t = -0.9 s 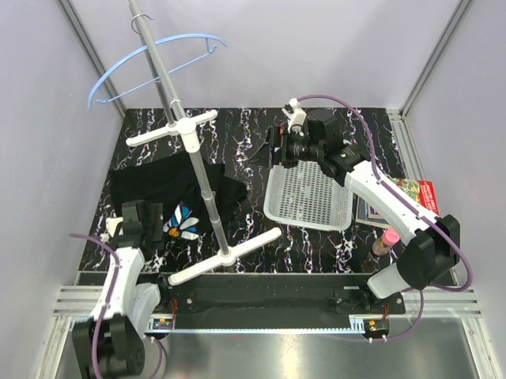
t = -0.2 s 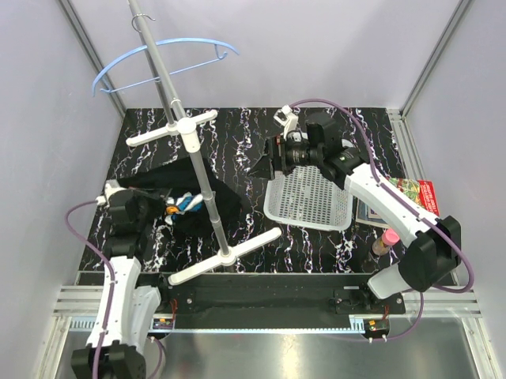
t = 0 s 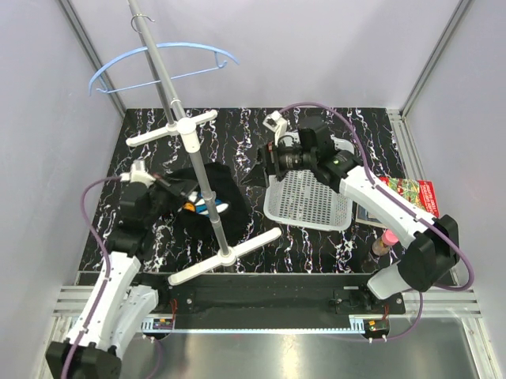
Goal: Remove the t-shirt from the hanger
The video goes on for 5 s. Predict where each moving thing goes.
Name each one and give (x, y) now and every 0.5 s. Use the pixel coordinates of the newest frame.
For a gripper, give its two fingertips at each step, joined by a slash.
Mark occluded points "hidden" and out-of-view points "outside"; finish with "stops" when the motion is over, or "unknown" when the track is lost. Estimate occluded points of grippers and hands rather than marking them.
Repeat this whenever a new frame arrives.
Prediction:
black t-shirt with flower print: (206, 201) (239, 193) (239, 184) (240, 182) (262, 157) (286, 139) (305, 145) (310, 164) (311, 174) (309, 184) (307, 182)
light blue hanger: (161, 64) (161, 65) (164, 69) (163, 65) (170, 69) (170, 73) (164, 75) (172, 74) (172, 67) stops
grey and white clothes rack: (190, 146) (190, 146) (190, 146) (190, 146) (184, 151) (181, 154) (184, 154) (191, 156) stops
left gripper: (198, 184)/(194, 192) (238, 165)/(235, 170) (257, 162)/(253, 166) (251, 157)/(248, 162) (210, 177)/(208, 188) (182, 197)/(178, 213) (193, 222)/(188, 233) (210, 231)/(207, 240) (205, 221)/(199, 230) (212, 204)/(209, 213) (225, 210)/(221, 219)
right gripper: (241, 182)/(247, 185) (241, 188)/(248, 192) (243, 183)/(248, 190) (242, 171)/(245, 177) (267, 142)/(269, 148) (293, 121)/(295, 127) (310, 120)/(312, 127) (309, 137)/(311, 143) (307, 149)/(309, 156) (299, 167)/(302, 177) (306, 192)/(314, 200)

